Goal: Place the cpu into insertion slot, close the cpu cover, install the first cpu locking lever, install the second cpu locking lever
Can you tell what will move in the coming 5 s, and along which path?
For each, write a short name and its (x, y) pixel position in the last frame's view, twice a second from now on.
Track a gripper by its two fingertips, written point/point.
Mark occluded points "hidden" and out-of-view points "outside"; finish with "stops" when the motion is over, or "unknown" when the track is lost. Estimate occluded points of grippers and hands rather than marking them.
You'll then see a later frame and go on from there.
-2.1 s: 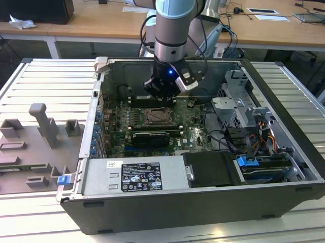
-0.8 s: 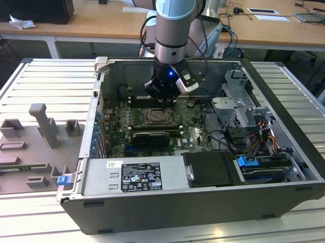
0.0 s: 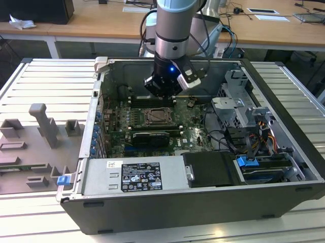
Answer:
gripper: (164, 107)/(164, 107) (165, 104)/(165, 104) (165, 106)/(165, 106) (165, 110)/(165, 110) (165, 113)/(165, 113) (165, 116)/(165, 116) (165, 119)/(165, 119) (160, 119)/(160, 119) (156, 121)/(156, 121) (154, 123)/(153, 123) (151, 123)/(151, 123)

